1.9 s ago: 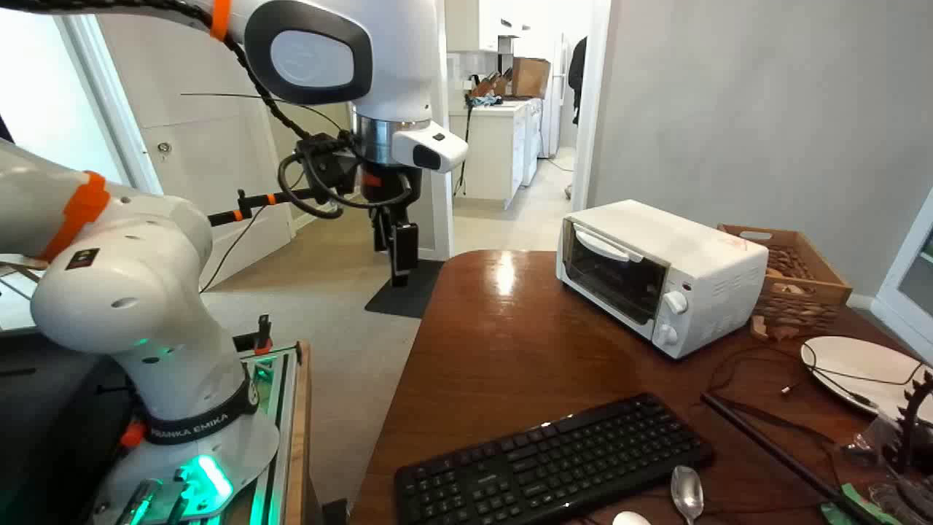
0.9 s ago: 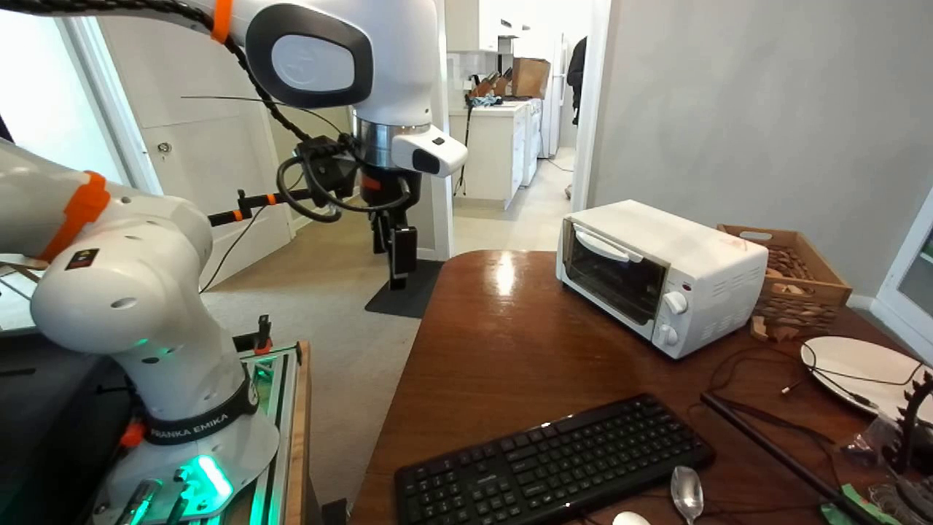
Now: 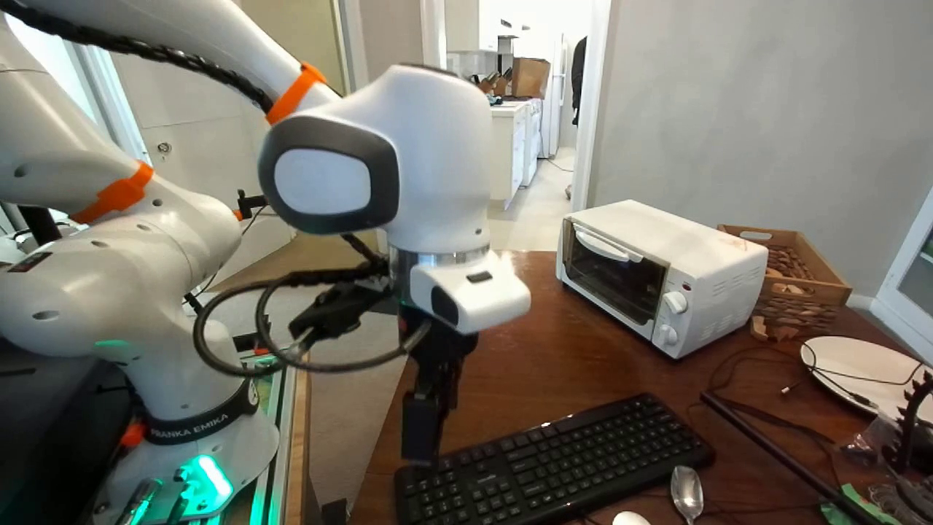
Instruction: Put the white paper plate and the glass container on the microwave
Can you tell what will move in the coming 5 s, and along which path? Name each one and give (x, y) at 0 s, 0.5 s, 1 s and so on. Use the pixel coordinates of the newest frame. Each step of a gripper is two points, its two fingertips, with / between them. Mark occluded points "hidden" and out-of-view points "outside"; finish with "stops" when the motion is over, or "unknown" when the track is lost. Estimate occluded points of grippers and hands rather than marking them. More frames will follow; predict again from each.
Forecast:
gripper: (430, 470)/(447, 409) outside outside outside outside/(436, 486) (439, 510)/(433, 441) outside/(425, 456) outside/(412, 500) outside outside outside

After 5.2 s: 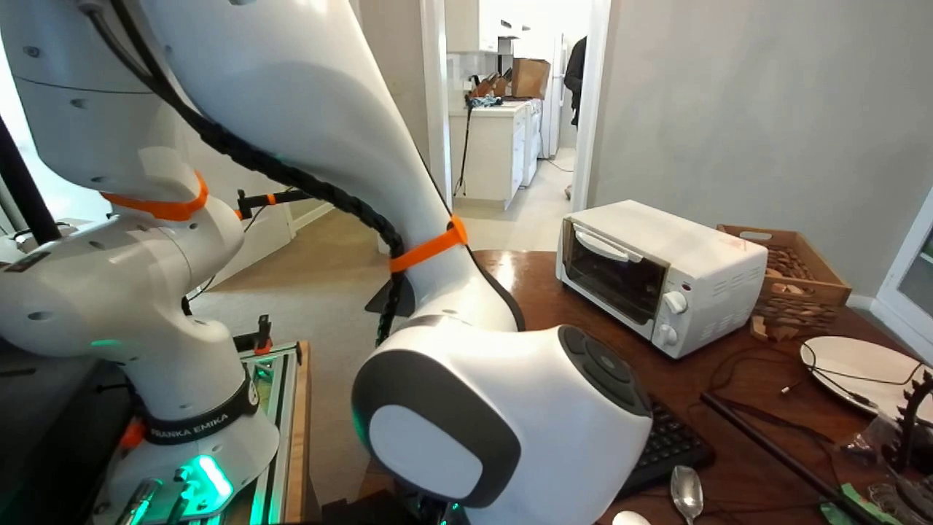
white fluted paper plate: hidden hidden hidden (615, 472) (650, 349) (653, 314) (690, 240) (723, 180) (718, 171) (700, 177) (682, 182)
gripper: outside outside outside (539, 442)/(538, 441) (587, 292)/(586, 291) (587, 293)/(586, 293) (632, 215)/(631, 215) (677, 166)/(676, 166) (719, 144)/(718, 145) (727, 141)/(726, 141) (665, 173)/(664, 173)

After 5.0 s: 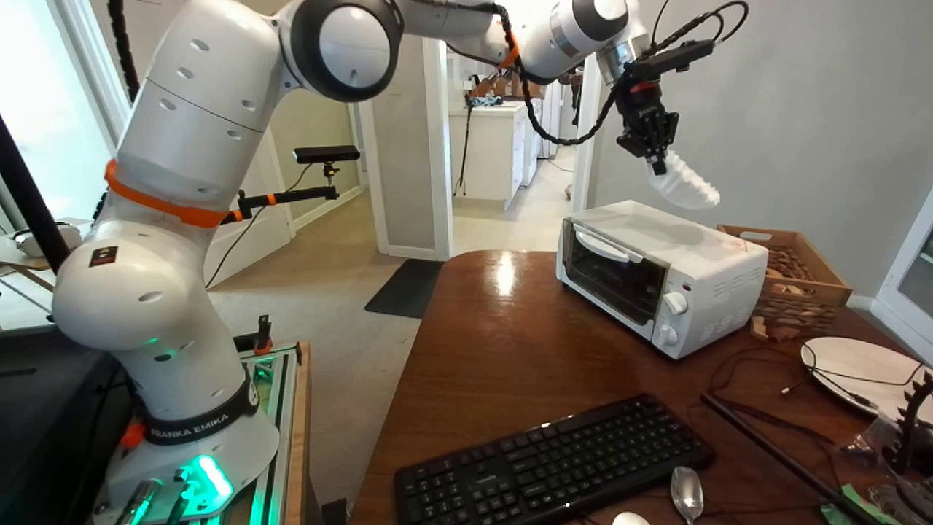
white fluted paper plate: (682, 182) (678, 196) (674, 210) (672, 220) stops
gripper: (665, 173)/(664, 173) (667, 184)/(666, 184) (664, 209)/(663, 210) (661, 227)/(660, 227) (684, 189)/(663, 200) (710, 139)/(669, 164) (726, 173)/(673, 197) (679, 241)/(629, 250) (595, 304)/(560, 295) (539, 331)/(518, 313) (542, 335)/(522, 315)

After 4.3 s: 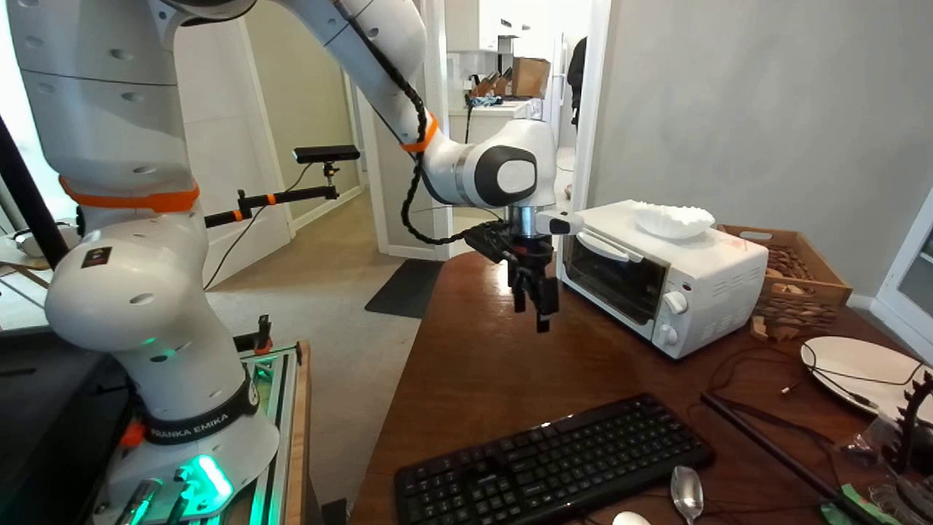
gripper: (544, 330)/(521, 313) (540, 330)/(519, 311) (547, 374)/(533, 340) (545, 456)/(547, 398) (530, 512)/(549, 437) outside/(579, 492) outside/(629, 524) outside/(634, 474) outside/(591, 462) outside/(580, 458) (552, 514)/(587, 451)

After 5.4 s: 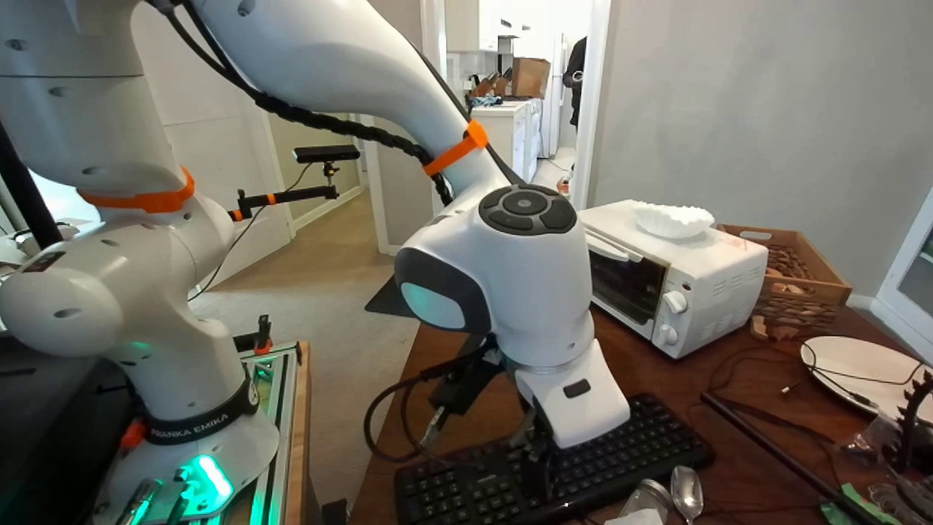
gripper: (551, 488)/(572, 423) (539, 504)/(542, 434) (562, 524)/(555, 450) outside outside outside/(616, 499) outside/(632, 487) (694, 514)/(620, 478) (685, 522)/(616, 487) (668, 522)/(630, 501) outside/(632, 505)

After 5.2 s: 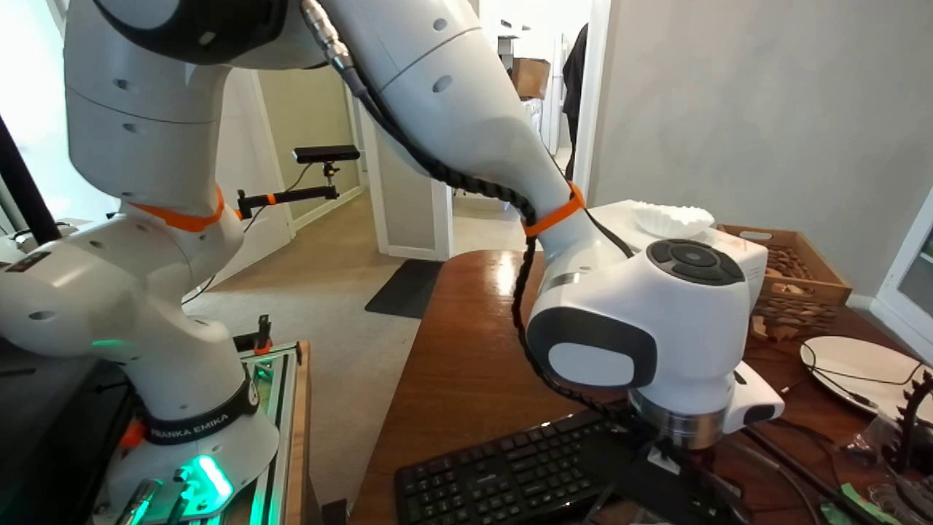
gripper: (682, 524)/(642, 502) (723, 475)/(679, 453) (722, 479)/(668, 451) (715, 521)/(635, 478) outside/(634, 500) outside/(619, 513) outside outside (713, 520)/(672, 497) (771, 474)/(726, 453) (795, 350)/(749, 343)

